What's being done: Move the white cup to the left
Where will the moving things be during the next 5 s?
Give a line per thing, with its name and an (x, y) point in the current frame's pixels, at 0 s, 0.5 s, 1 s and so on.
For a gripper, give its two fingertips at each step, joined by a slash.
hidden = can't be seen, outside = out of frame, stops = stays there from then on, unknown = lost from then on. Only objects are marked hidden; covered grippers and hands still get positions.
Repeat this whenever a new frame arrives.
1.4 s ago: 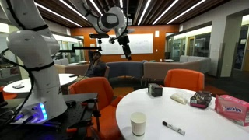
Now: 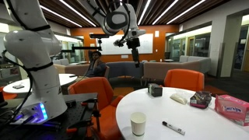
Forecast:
white paper cup: (138, 124) (138, 124) (138, 124) (138, 124) (138, 124) (138, 123) (145, 119) (145, 106) (146, 104) stops
gripper: (138, 67)/(139, 65) (142, 86)/(143, 81) (147, 104)/(148, 97) (146, 112)/(148, 105) (142, 117)/(147, 110) (141, 119)/(146, 114) (148, 117)/(149, 116) (147, 102)/(147, 102) (144, 93)/(144, 93) (145, 97)/(145, 97) (147, 99)/(147, 98)

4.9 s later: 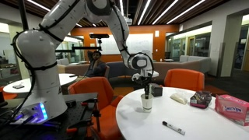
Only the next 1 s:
gripper: (147, 99)/(147, 98) (147, 100)/(147, 98) (148, 93)/(148, 90)

